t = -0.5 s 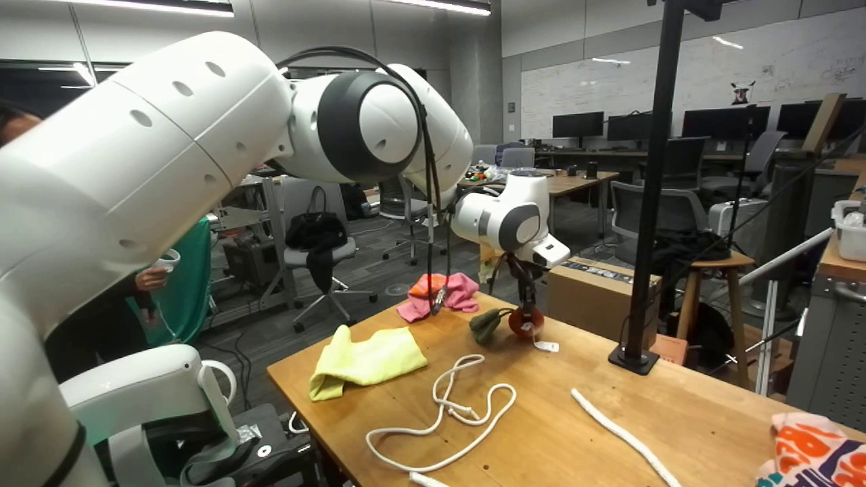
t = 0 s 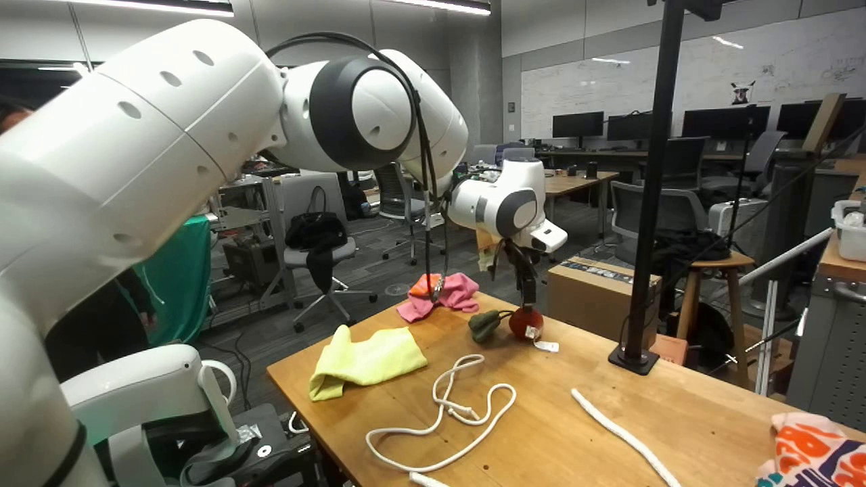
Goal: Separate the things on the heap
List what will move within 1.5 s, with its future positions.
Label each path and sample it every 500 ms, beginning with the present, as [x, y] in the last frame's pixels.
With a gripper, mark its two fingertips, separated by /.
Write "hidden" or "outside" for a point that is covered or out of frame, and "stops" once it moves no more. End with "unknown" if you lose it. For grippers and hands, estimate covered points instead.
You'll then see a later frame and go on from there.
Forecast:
gripper: [528, 312]/[522, 292] [503, 273]/[489, 256] [465, 220]/[439, 210] [456, 181]/[420, 172]

